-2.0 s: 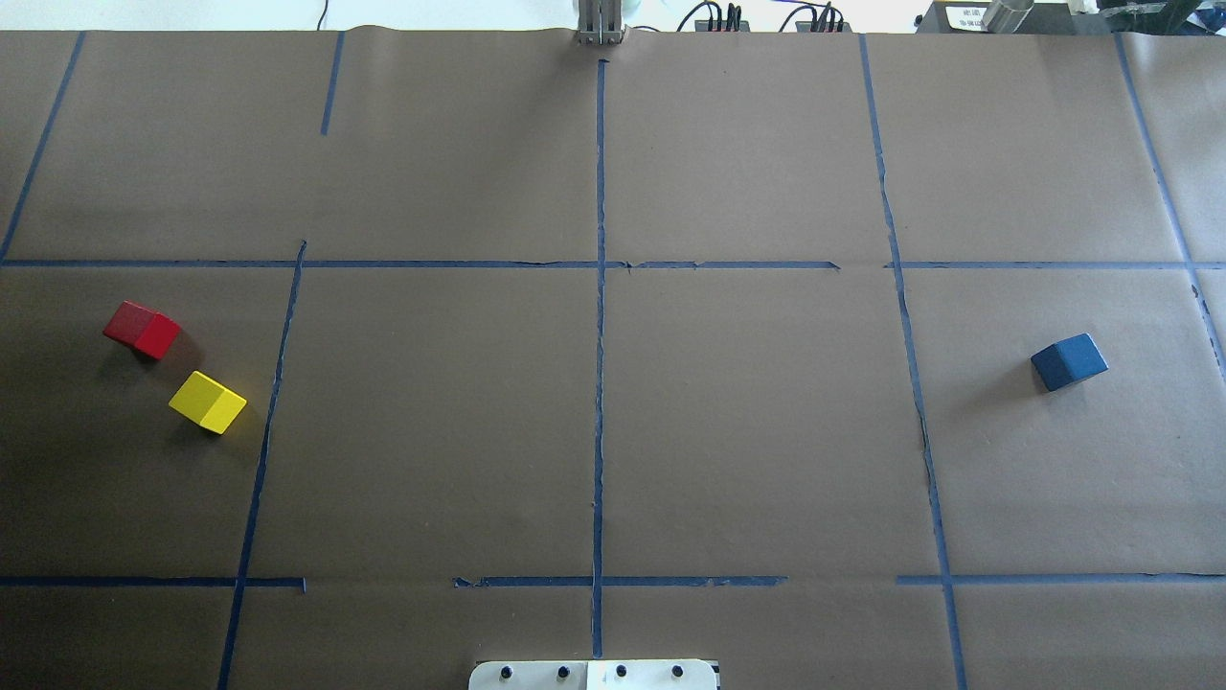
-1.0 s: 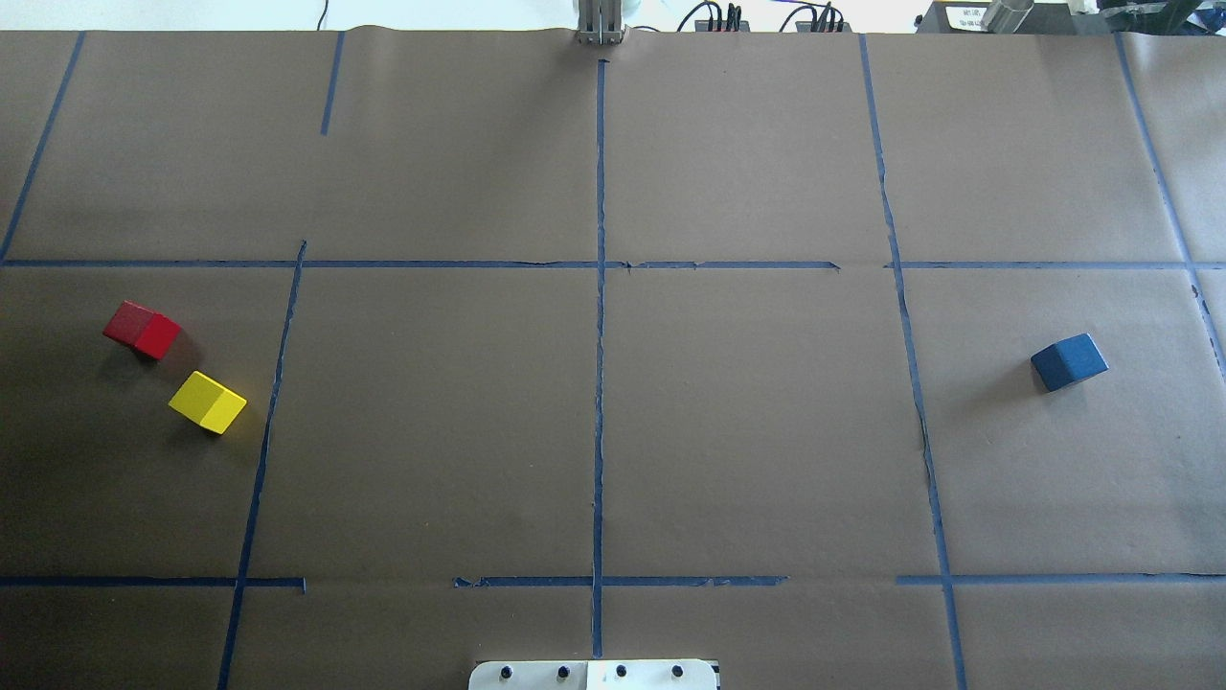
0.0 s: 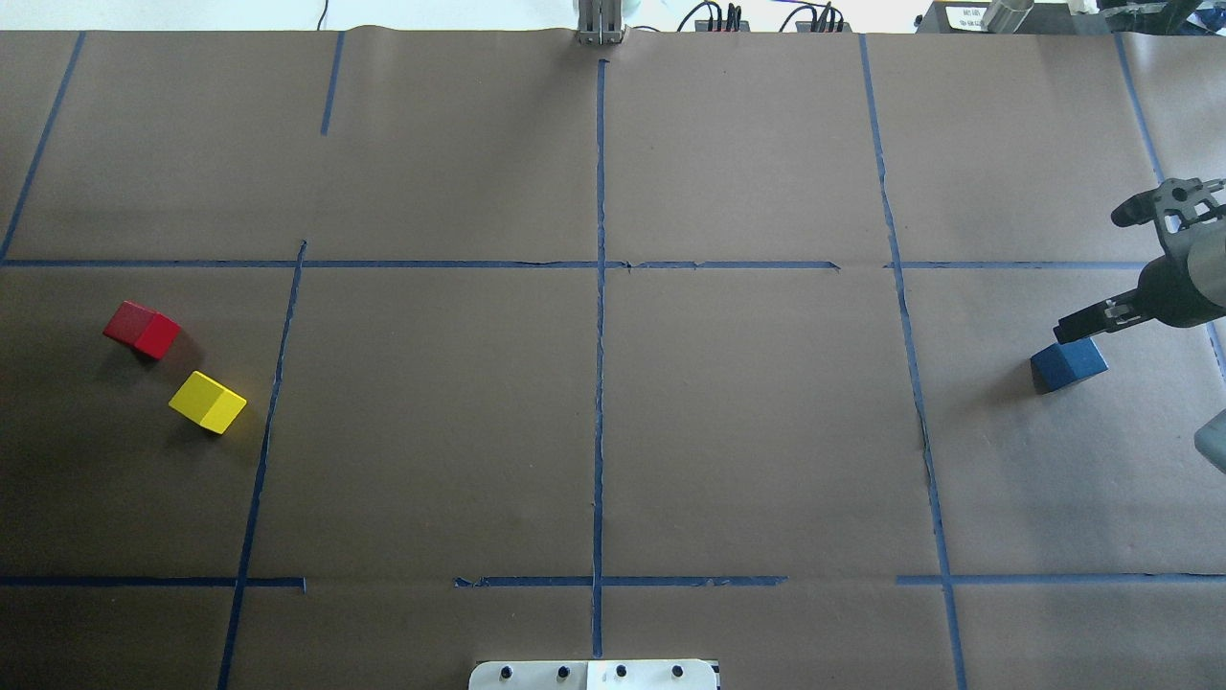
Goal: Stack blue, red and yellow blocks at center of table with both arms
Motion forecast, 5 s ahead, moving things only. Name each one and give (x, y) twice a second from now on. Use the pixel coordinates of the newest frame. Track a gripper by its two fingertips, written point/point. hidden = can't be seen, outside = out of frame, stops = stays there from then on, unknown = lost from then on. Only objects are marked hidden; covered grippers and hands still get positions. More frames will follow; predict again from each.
blue block: (1069, 362) (1069, 362) (1061, 355) (1035, 335) (861, 337) (687, 339) (625, 343) (612, 349) (600, 355) stops
robot's right gripper: (1052, 350)/(1116, 331) (1051, 374)/(1114, 356) (1051, 377)/(1091, 365) (1006, 347)/(1042, 337) (819, 317)/(858, 314) (649, 338)/(689, 338) (583, 359)/(624, 360) (566, 360)/(629, 360) (571, 331)/(642, 331) (685, 230)/(761, 225) (956, 168)/(1033, 140)

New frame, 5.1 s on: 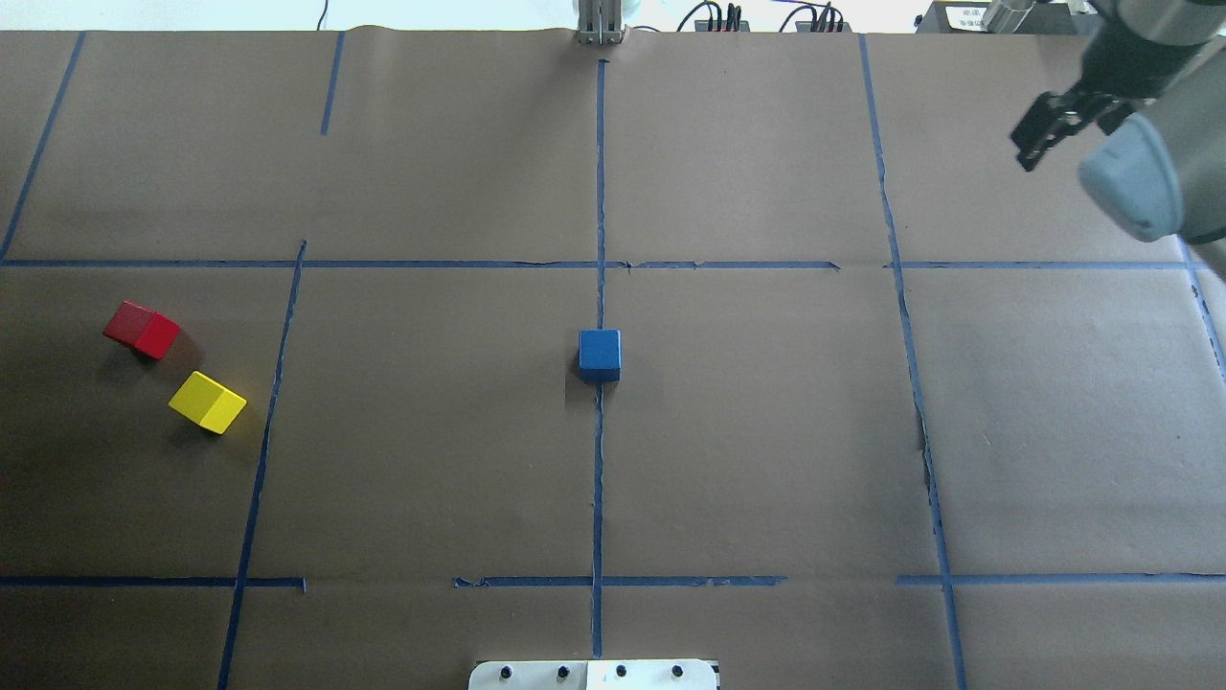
red block: (142, 330) (142, 330) (142, 330) (142, 330) (142, 330) (142, 330) (142, 330) (144, 330) (162, 318) (269, 292) (463, 296)
robot's left gripper: outside outside outside outside outside/(37, 299) (59, 294)/(116, 318) (106, 320)/(165, 341) (124, 318)/(176, 336) (159, 305)/(193, 317) (272, 267)/(309, 271) (458, 294)/(500, 291)
robot's right gripper: (1032, 169)/(1107, 136) outside outside outside stops

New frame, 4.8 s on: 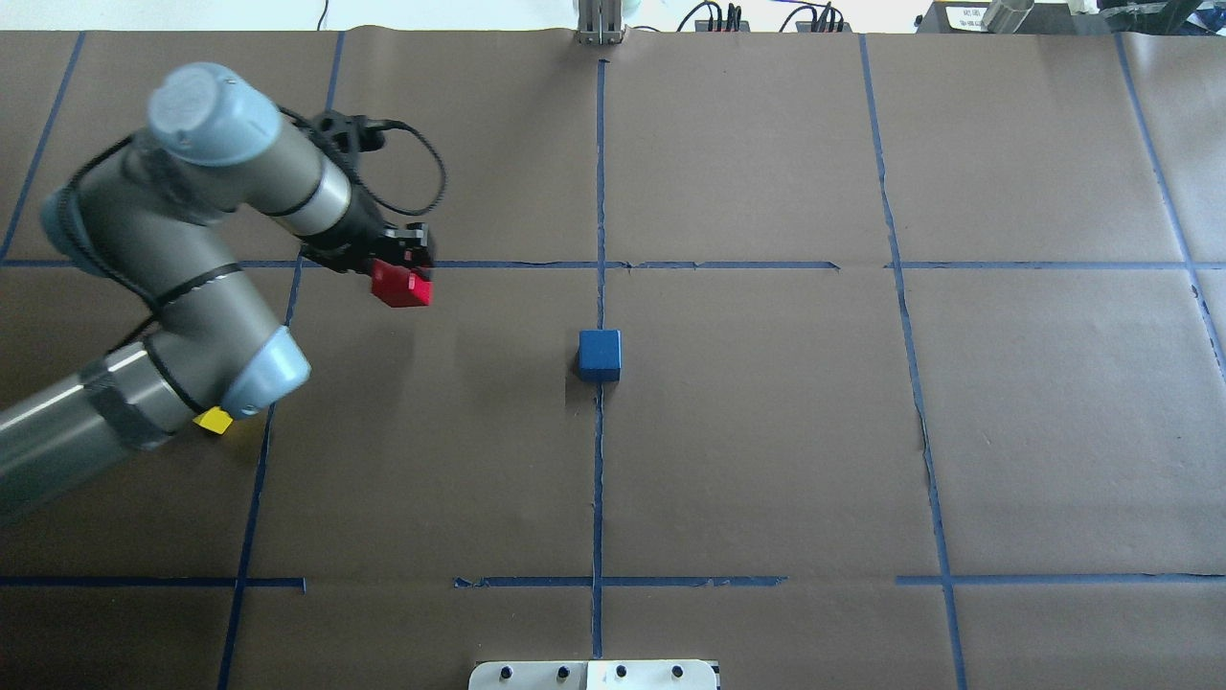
red block: (400, 282) (534, 316) (587, 338) (594, 344) stops
robot's left gripper: (385, 278)/(425, 277) (541, 323)/(585, 318) (575, 334)/(619, 329) (577, 342)/(620, 338) (578, 349)/(621, 345) (581, 349)/(624, 345) (581, 348)/(624, 344) (577, 347)/(625, 343) (563, 321)/(634, 318) (433, 280)/(511, 285) (220, 284)/(292, 311)

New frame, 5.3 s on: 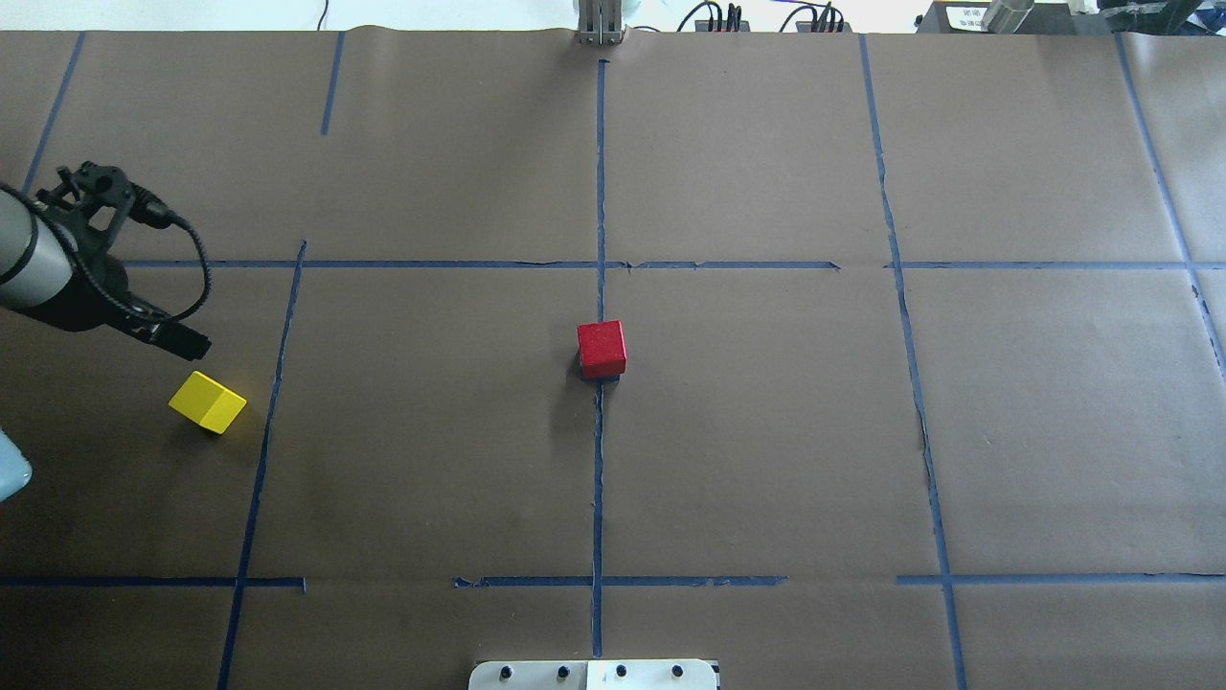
yellow block: (207, 402) (207, 402) (207, 402) (207, 402) (207, 402) (210, 401) (211, 401) (211, 402) (216, 404) (239, 387) (333, 347)
robot's left gripper: (136, 316)/(201, 351) (108, 344)/(168, 380) (147, 375)/(206, 407) (176, 399)/(235, 429) (177, 400)/(236, 429) (175, 394)/(234, 423) (171, 393)/(231, 422) (181, 393)/(239, 422) (197, 397)/(244, 419) (221, 384)/(257, 400) (314, 336)/(360, 346)

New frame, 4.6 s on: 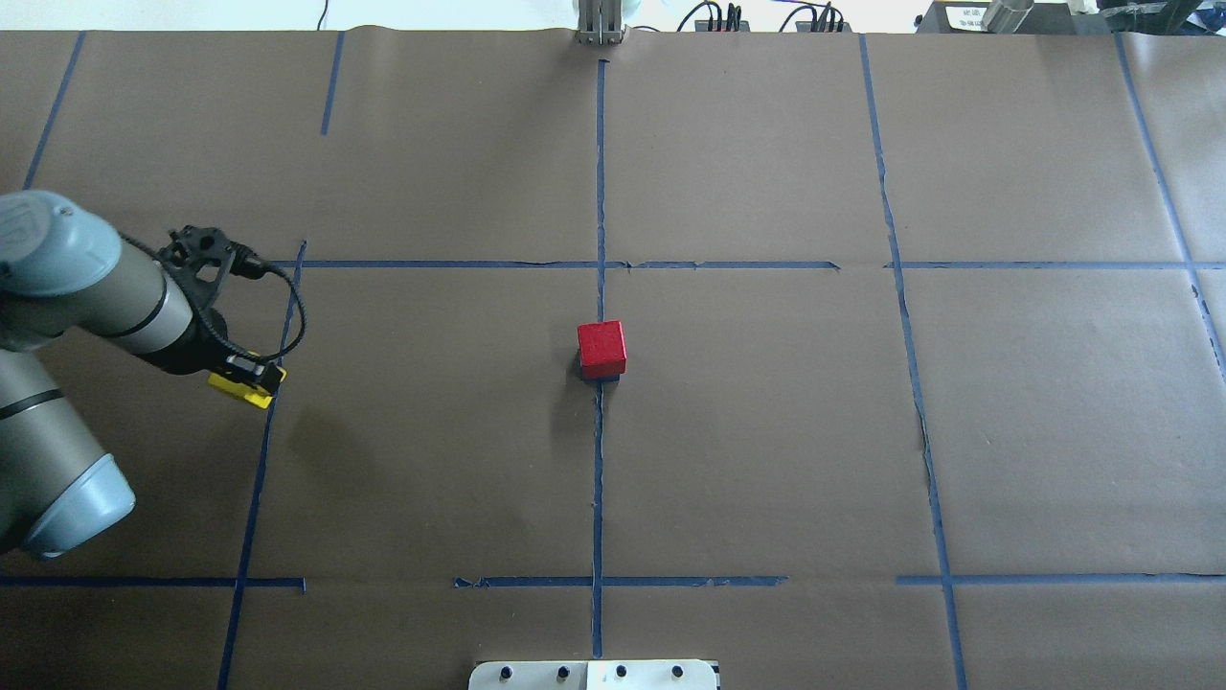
yellow block: (247, 380) (366, 334) (480, 297) (544, 296) (600, 305) (607, 314) stops
robot's left gripper: (239, 371)/(277, 387) (346, 326)/(394, 334) (464, 299)/(514, 299) (547, 289)/(598, 286) (575, 310)/(623, 306) (584, 320)/(631, 315) (584, 324)/(630, 319) (579, 326)/(625, 322) (567, 325)/(636, 318) (514, 291)/(598, 290) (259, 240)/(339, 262)

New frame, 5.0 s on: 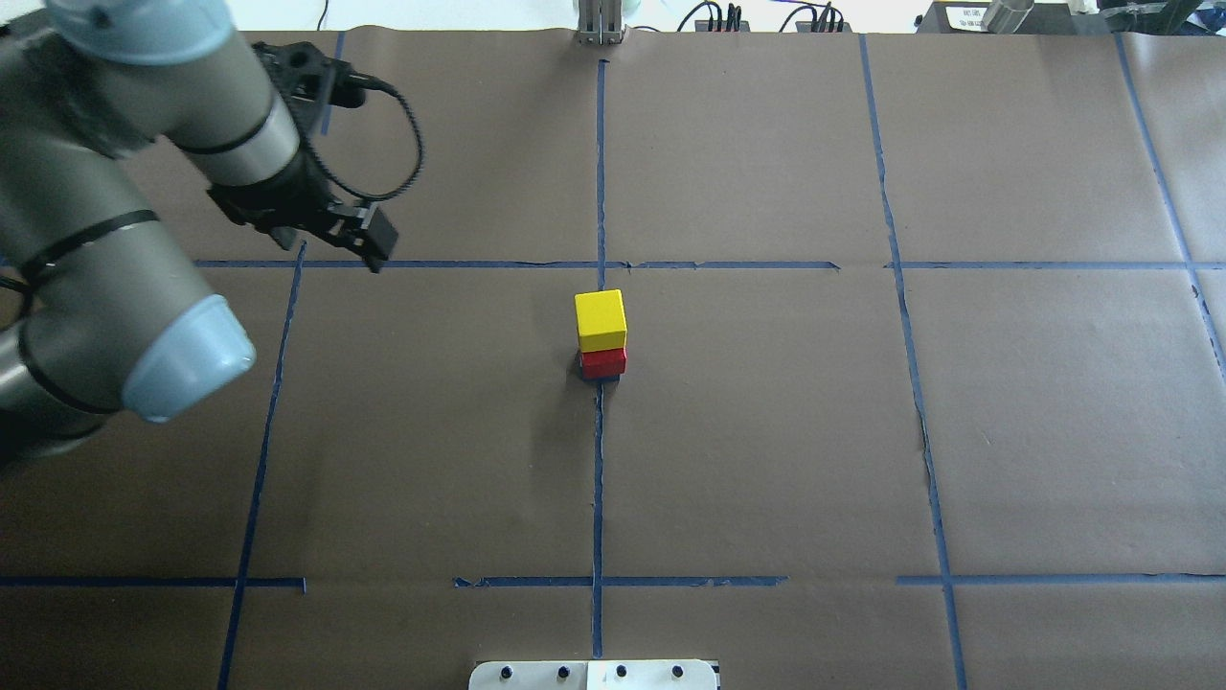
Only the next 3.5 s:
robot's left gripper: (277, 242)/(358, 263) outside/(19, 267) outside outside outside outside stops

